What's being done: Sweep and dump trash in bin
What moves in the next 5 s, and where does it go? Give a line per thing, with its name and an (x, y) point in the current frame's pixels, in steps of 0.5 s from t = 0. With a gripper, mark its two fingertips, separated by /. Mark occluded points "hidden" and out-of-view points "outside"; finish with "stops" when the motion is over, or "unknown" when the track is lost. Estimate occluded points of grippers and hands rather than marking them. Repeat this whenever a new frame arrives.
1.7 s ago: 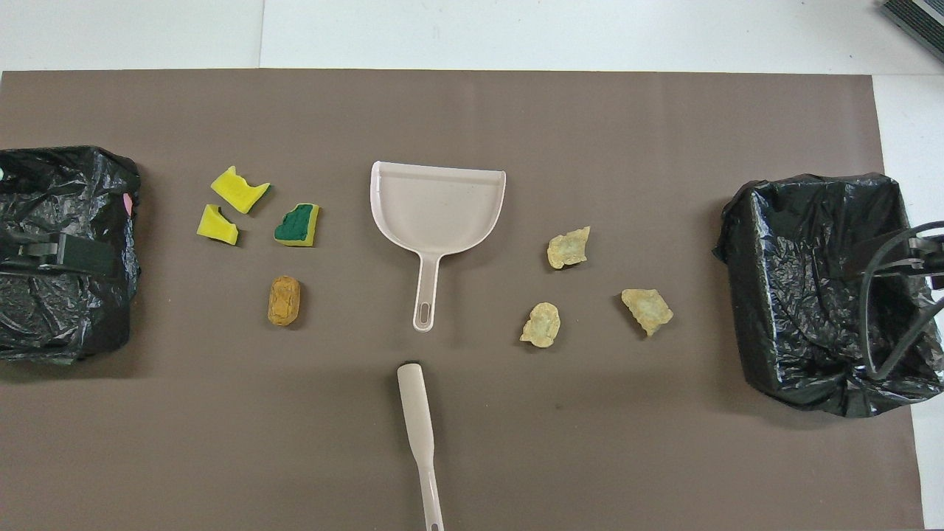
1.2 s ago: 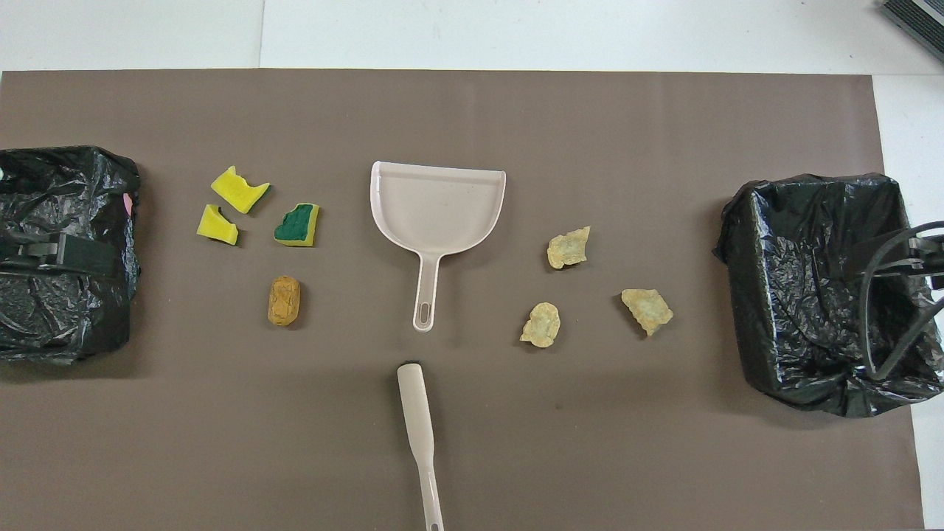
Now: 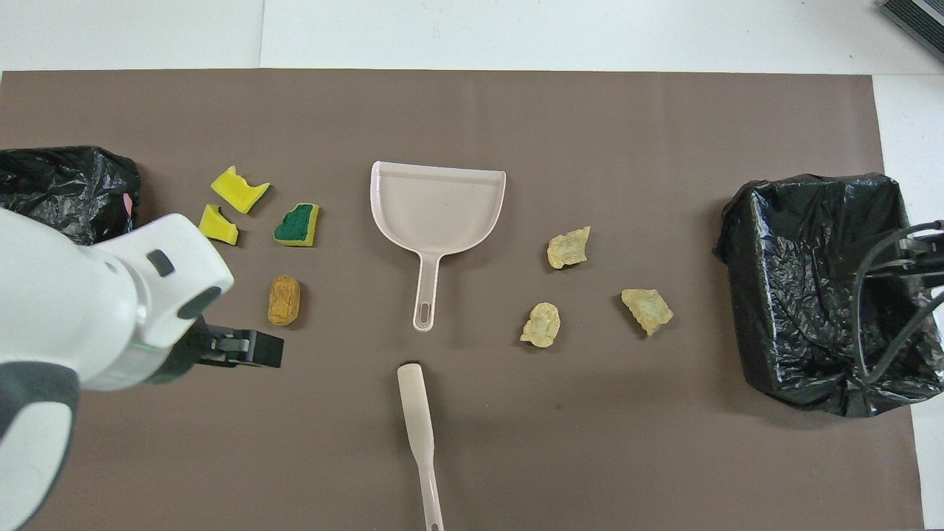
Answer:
beige hand brush: (420, 445) (420, 445) (420, 445) (420, 445) (420, 445) (395, 442) (300, 384) (214, 317) (175, 280) (139, 243) (129, 232)
robot's left gripper: (279, 365)/(198, 361) (415, 434)/(347, 441) (455, 490)/(396, 499) (455, 480)/(403, 490) (442, 487)/(410, 493) (417, 501)/(402, 502) (301, 422)/(284, 421) (153, 325)/(135, 322) (115, 278)/(98, 275) (120, 277)/(103, 274) (124, 276)/(107, 273)
robot's right gripper: (924, 277)/(843, 272) (890, 266)/(814, 266) (771, 243)/(705, 254) (729, 240)/(665, 251) (722, 244)/(659, 254) (697, 253)/(633, 261) (635, 250)/(573, 252) (518, 276)/(459, 272) (465, 288)/(410, 285) (450, 287)/(421, 286) (446, 281)/(428, 282)

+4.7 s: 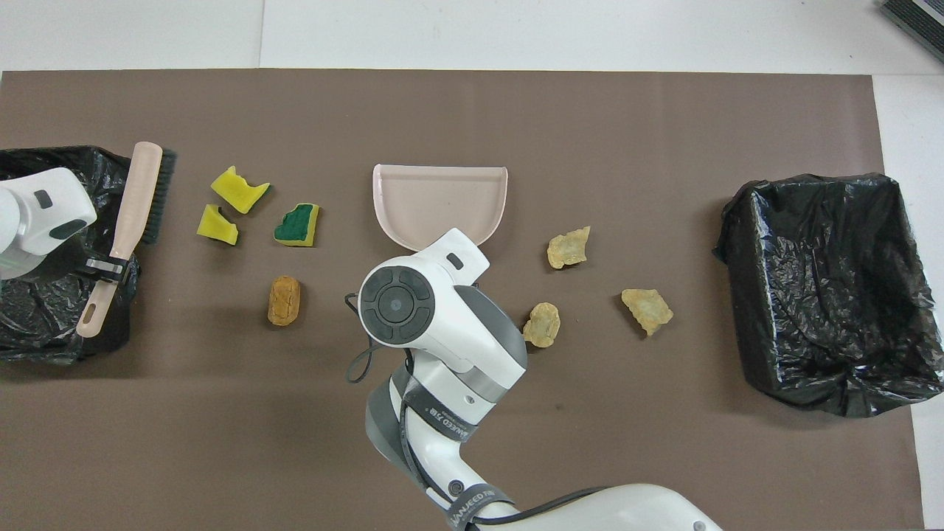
beige dustpan: (440, 229) (435, 224) (429, 215) (436, 226) (444, 242) (449, 251) (451, 263) stops
beige hand brush: (128, 232) (130, 232) (156, 249) (196, 267) (241, 287) (239, 273) (259, 266) (290, 276) (342, 302) (263, 326) (263, 362)
larger yellow sponge piece: (239, 189) (239, 189) (239, 189) (239, 189) (263, 188) (267, 187) (291, 201) (325, 221) (388, 260) (398, 267) (398, 267)
smaller yellow sponge piece: (217, 224) (217, 224) (217, 224) (233, 228) (285, 251) (292, 254) (301, 258) (331, 272) (401, 303) (413, 308) (413, 308)
green and yellow sponge piece: (297, 224) (297, 224) (297, 224) (297, 224) (314, 233) (317, 237) (323, 241) (352, 256) (424, 292) (437, 298) (437, 298)
robot's left gripper: (120, 277)/(103, 274) (129, 274)/(112, 273) (166, 286)/(150, 289) (216, 307)/(200, 308) (244, 324)/(228, 322) (205, 262)/(189, 262) (256, 291)/(242, 290) (336, 326)/(321, 325) (365, 346)/(349, 345) (268, 362)/(251, 367) (272, 395)/(256, 401)
robot's right gripper: (445, 286)/(427, 286) (446, 279)/(427, 280) (462, 275)/(443, 281) (506, 265)/(493, 279) (523, 252)/(518, 271) stops

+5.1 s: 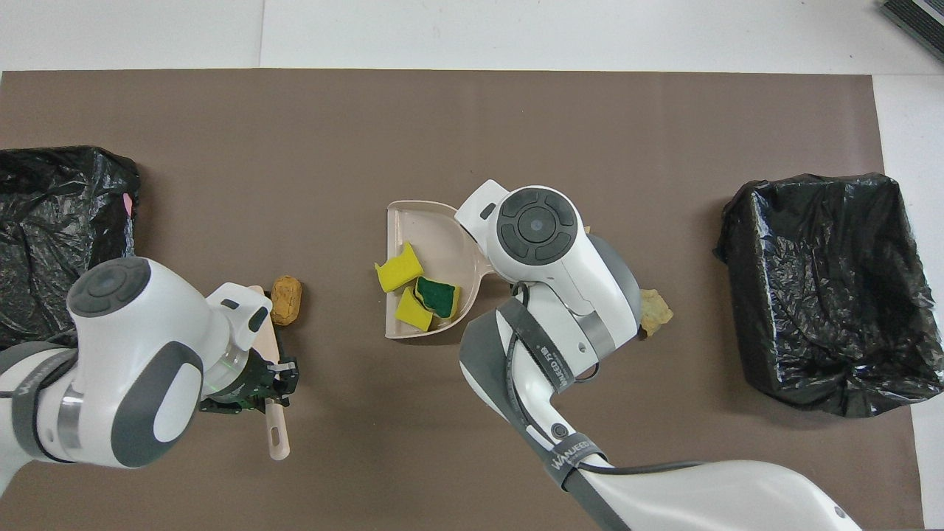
beige dustpan: (451, 267) (451, 267) (453, 267) (450, 264) (447, 255) (498, 225) (635, 193) (710, 200) (892, 260) (904, 271) (913, 274)
beige hand brush: (267, 369) (324, 364) (371, 359) (358, 338) (254, 288) (222, 279) (292, 308) (351, 340) (409, 380) (414, 388) (416, 393)
larger yellow sponge piece: (398, 267) (398, 267) (417, 263) (420, 255) (420, 246) (471, 216) (606, 184) (681, 188) (868, 240) (882, 249) (883, 252)
smaller yellow sponge piece: (413, 308) (413, 308) (415, 310) (413, 306) (412, 297) (462, 272) (597, 245) (673, 250) (867, 301) (878, 308) (877, 313)
green and yellow sponge piece: (437, 298) (437, 298) (445, 298) (444, 294) (443, 286) (495, 260) (630, 230) (706, 235) (902, 286) (914, 294) (907, 296)
brown oval nugget: (285, 299) (345, 292) (387, 287) (389, 279) (385, 270) (434, 241) (569, 211) (629, 218) (690, 283) (647, 262) (627, 239)
robot's left gripper: (286, 399)/(270, 405) (353, 394)/(337, 396) (396, 391)/(380, 391) (310, 348)/(293, 348) (256, 331)/(240, 331) (224, 322)/(208, 322) (308, 350)/(291, 351) (410, 404)/(393, 405) (422, 419)/(406, 420) (427, 427)/(411, 428) (426, 426)/(410, 428)
robot's right gripper: (516, 251)/(517, 269) (516, 251)/(517, 269) (518, 255)/(518, 273) (517, 257)/(517, 275) (519, 249)/(519, 267) (599, 216)/(597, 236) (736, 190)/(734, 211) (889, 200)/(889, 221) outside outside outside

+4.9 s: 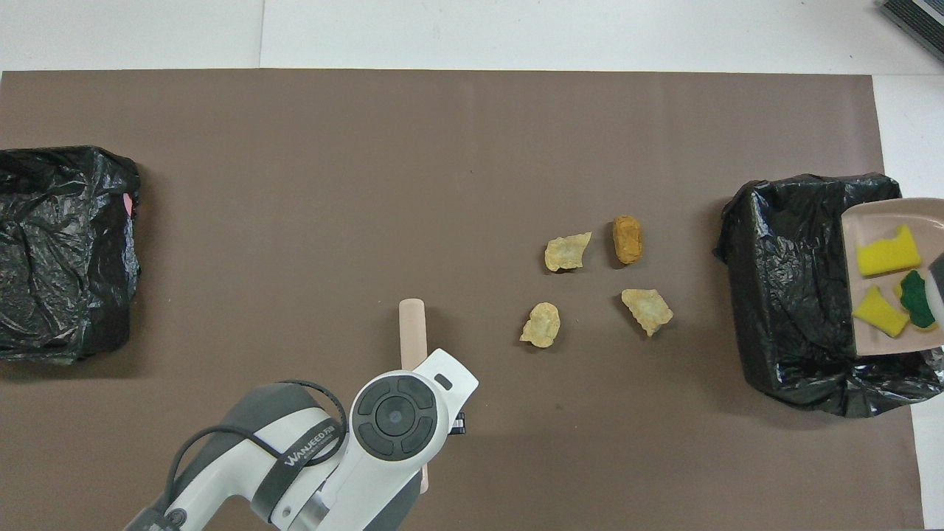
beige dustpan: (912, 277) (923, 248) (882, 260) (837, 251) (678, 230) (596, 214) (547, 205) (466, 203) (422, 207) stops
larger yellow sponge piece: (888, 252) (847, 251) hidden hidden hidden (847, 252) stops
smaller yellow sponge piece: (881, 311) (853, 323) (854, 324) (854, 324) hidden (854, 324) stops
green and yellow sponge piece: (916, 298) (835, 285) hidden hidden hidden (835, 288) stops
robot's left gripper: (426, 426)/(410, 428) (430, 426)/(414, 428) (430, 429)/(414, 431) (430, 430)/(414, 432) (432, 429)/(417, 431) (447, 404)/(391, 415) (371, 313)/(311, 328) (264, 219)/(203, 233) (240, 183)/(180, 196) (248, 184)/(188, 197) (335, 181)/(275, 187)
robot's right gripper: outside outside outside (851, 276)/(837, 295) (682, 300)/(662, 310) (645, 289)/(624, 293) (590, 273)/(569, 277) (479, 268)/(459, 269) (425, 267)/(407, 267) (442, 247)/(384, 246) (450, 318)/(388, 320)

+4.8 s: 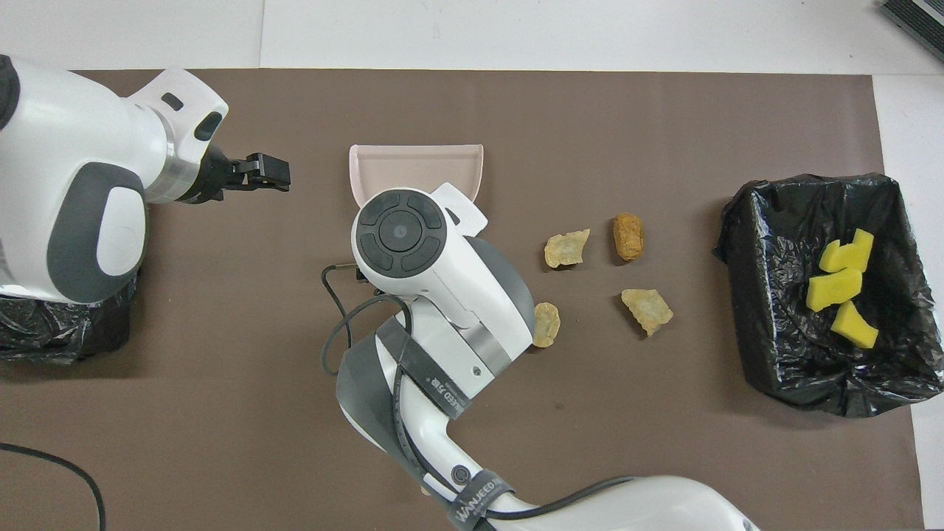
beige dustpan: (416, 209) (416, 209) (416, 209) (413, 206) (395, 184) (373, 164) (329, 165) (296, 230) (344, 272) (353, 278) (359, 280)
beige hand brush: hidden hidden (420, 398) (421, 398) (425, 399) (430, 399) (469, 391) (644, 357) (679, 348) (661, 319) (668, 284)
brown oval nugget: (628, 236) (628, 236) (628, 236) (628, 236) (628, 236) (628, 236) (628, 236) (628, 236) (628, 236) (615, 229) (607, 224)
pale yellow angular scrap: (646, 310) (646, 310) (646, 310) (646, 310) (646, 310) (646, 310) (646, 310) hidden (648, 305) (633, 288) (621, 283)
robot's left gripper: (287, 181)/(226, 190) (397, 195)/(339, 196) (438, 236)/(383, 234) (440, 266)/(391, 264) (424, 267)/(405, 266) (332, 235)/(314, 228) (211, 244)/(198, 228) (207, 276)/(201, 257) (260, 308)/(255, 289) (274, 317)/(268, 299) (278, 320)/(273, 301)
robot's right gripper: (449, 277)/(388, 278) (449, 368)/(388, 373) (460, 419)/(402, 424) (459, 430)/(410, 436) (449, 432)/(412, 437) (443, 436)/(428, 438) (533, 411)/(516, 411) (653, 396)/(636, 393) (680, 376)/(664, 373) (664, 349)/(648, 351) (685, 325)/(670, 330)

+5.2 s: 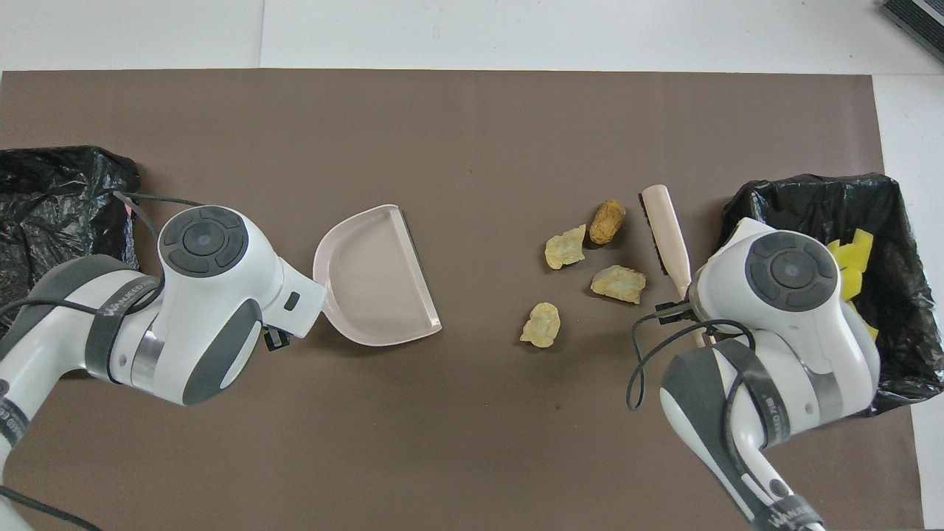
beige dustpan: (360, 280) (360, 280) (361, 279) (361, 279) (362, 280) (363, 292) (364, 311) stops
beige hand brush: (679, 267) (680, 261) (567, 292) (461, 316) (421, 330) (495, 333) (548, 368) (554, 381) (497, 421) (461, 476) (457, 482)
brown oval nugget: (606, 223) (606, 223) (527, 249) (417, 261) (346, 266) (354, 278) (358, 295) stops
pale yellow crumpled scrap: (565, 248) (565, 248) (512, 280) (422, 304) (377, 313) (376, 324) (376, 342) stops
pale yellow rounded scrap: (541, 324) (541, 324) (512, 344) hidden hidden (499, 348) stops
pale yellow angular scrap: (618, 283) (621, 276) (539, 308) (457, 341) hidden (438, 373) (435, 399) stops
robot's left gripper: (278, 320)/(273, 302) (280, 320)/(274, 303) (282, 322)/(275, 304) (284, 325)/(277, 307) (284, 324)/(277, 307) (278, 326)/(275, 307) (279, 339)/(277, 320) stops
robot's right gripper: (698, 306)/(682, 310) (683, 302)/(669, 306) (588, 325)/(574, 329) (478, 353)/(464, 356) (436, 376)/(420, 379) (531, 378)/(514, 379) (563, 422)/(547, 421) (563, 424)/(547, 423) (503, 470)/(487, 474) (489, 525)/outside (494, 505)/(481, 514)

